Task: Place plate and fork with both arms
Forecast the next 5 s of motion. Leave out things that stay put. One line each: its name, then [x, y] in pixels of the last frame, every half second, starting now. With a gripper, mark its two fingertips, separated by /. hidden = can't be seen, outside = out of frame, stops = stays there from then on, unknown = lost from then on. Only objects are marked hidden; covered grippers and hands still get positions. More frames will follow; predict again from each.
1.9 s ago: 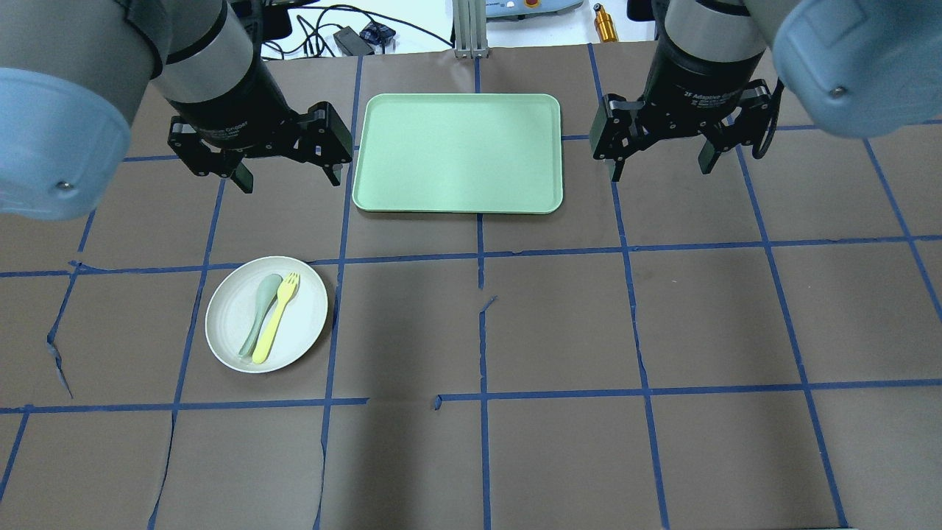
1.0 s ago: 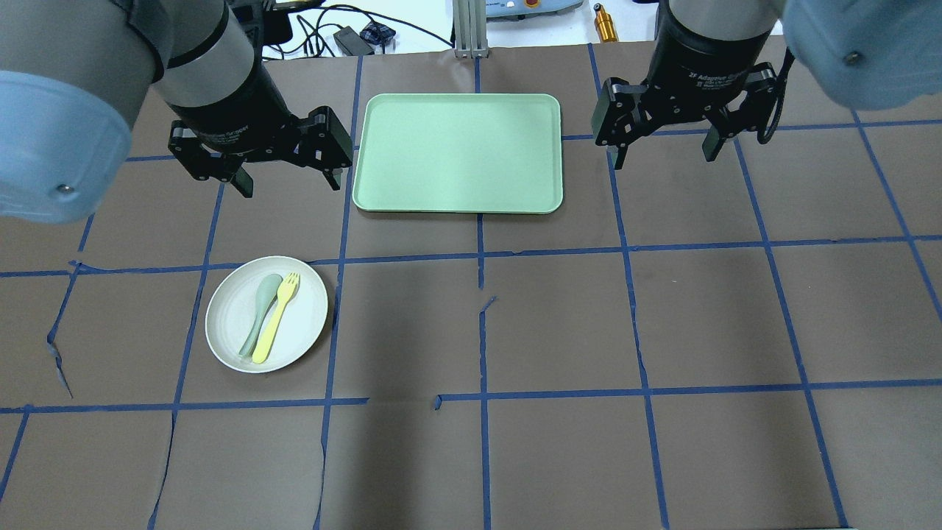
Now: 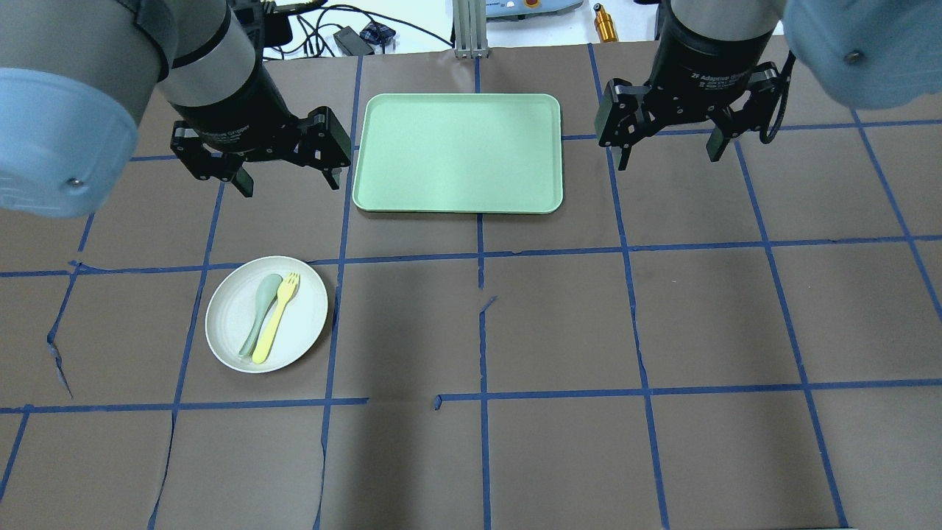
white round plate: [266, 314] [266, 314] [266, 314] [266, 314] [271, 307] [275, 301] [280, 295] [344, 216] [407, 141] [423, 139] [438, 138]
yellow plastic fork: [275, 318] [275, 318] [275, 318] [275, 318] [279, 312] [283, 305] [287, 299] [350, 222] [412, 149] [427, 146] [443, 144]
pale green spoon: [261, 314] [261, 314] [261, 314] [261, 314] [264, 308] [267, 303] [271, 297] [334, 222] [395, 150] [409, 148] [423, 145]
robot's left gripper: [254, 189]/[332, 181] [252, 188]/[330, 179] [239, 188]/[317, 179] [174, 241]/[238, 227] [180, 311]/[232, 300] [207, 326]/[224, 322] [224, 305]/[227, 305] [280, 219]/[281, 218] [355, 159]/[356, 158] [388, 153]/[389, 152] [366, 155]/[388, 145]

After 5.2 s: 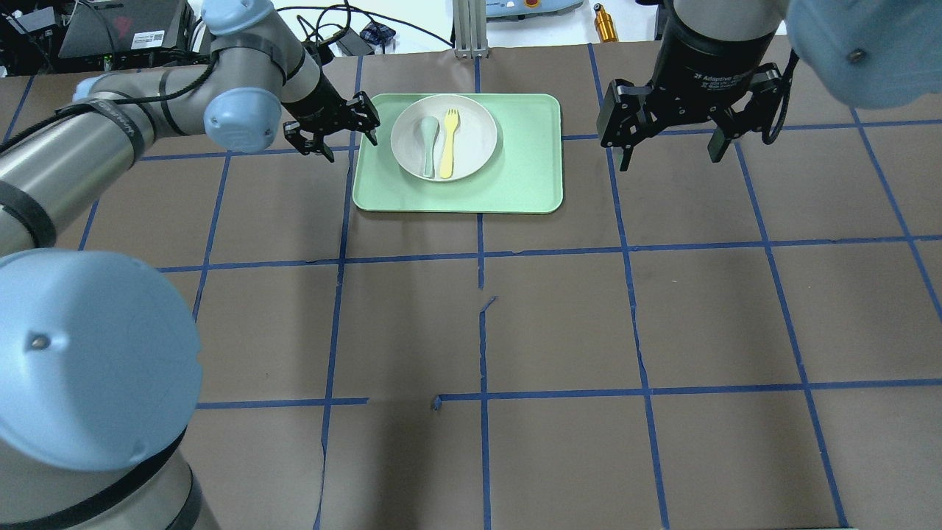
yellow plastic fork: [449, 143] [449, 143] [449, 143] [449, 143] [449, 143] [449, 143] [449, 143] [448, 142] [478, 120] [513, 141] [522, 154]
robot's left gripper: [329, 156]/[369, 140] [247, 170]/[309, 153] [241, 203]/[317, 190] [247, 218]/[325, 208] [247, 224]/[325, 214] stops
robot's right gripper: [625, 163]/[709, 155] [624, 166]/[707, 158] [581, 159]/[657, 150] [488, 121]/[548, 116] [444, 127]/[492, 126] [439, 144]/[477, 145] [437, 153]/[464, 154] [444, 155]/[456, 156] [467, 134]/[478, 134] [522, 154]/[534, 153] [518, 159]/[554, 157]

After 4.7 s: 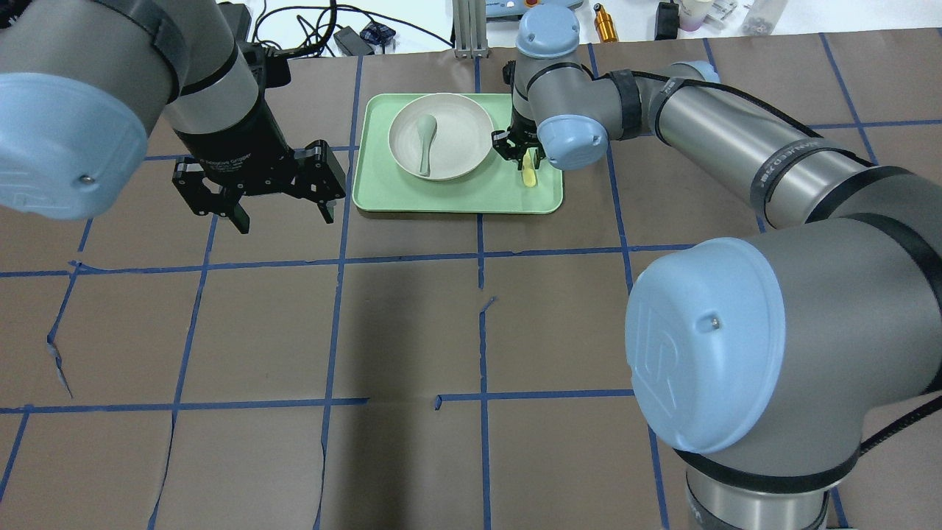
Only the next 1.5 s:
robot's right gripper: [524, 162]/[537, 161] [524, 151]/[575, 148] [618, 105]/[691, 103] [652, 134]/[736, 131]

